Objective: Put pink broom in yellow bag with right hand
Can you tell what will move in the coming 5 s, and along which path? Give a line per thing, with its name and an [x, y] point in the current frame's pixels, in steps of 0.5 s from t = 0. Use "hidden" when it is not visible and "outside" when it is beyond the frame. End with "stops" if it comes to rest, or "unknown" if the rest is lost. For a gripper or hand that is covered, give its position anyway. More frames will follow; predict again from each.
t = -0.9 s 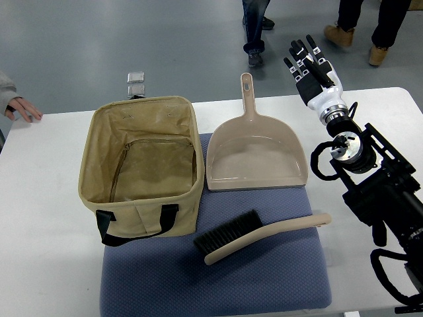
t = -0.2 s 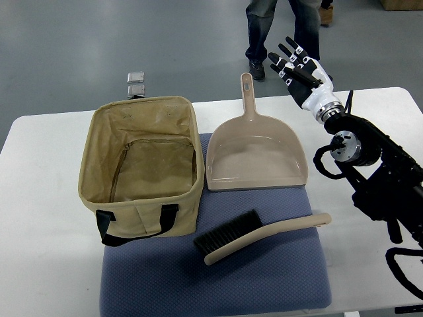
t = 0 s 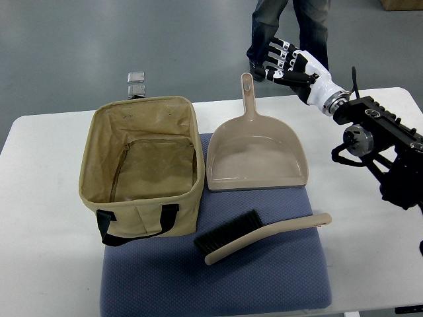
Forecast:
pink hand broom with black bristles: [256, 235] [256, 235] [256, 235] [256, 235] [259, 230] [264, 221] [269, 212] [285, 165] [292, 105] [222, 80] [173, 116]
robot's right hand: [261, 57] [284, 115] [286, 199] [289, 222] [299, 233] [305, 236] [310, 210] [333, 148] [348, 90] [269, 56] [205, 96]

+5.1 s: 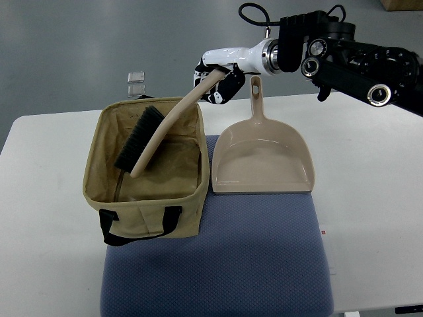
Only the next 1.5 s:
pink hand broom with black bristles: [165, 126] [161, 145] [158, 149] [157, 149]
robot's right hand: [200, 105] [196, 117] [205, 46] outside

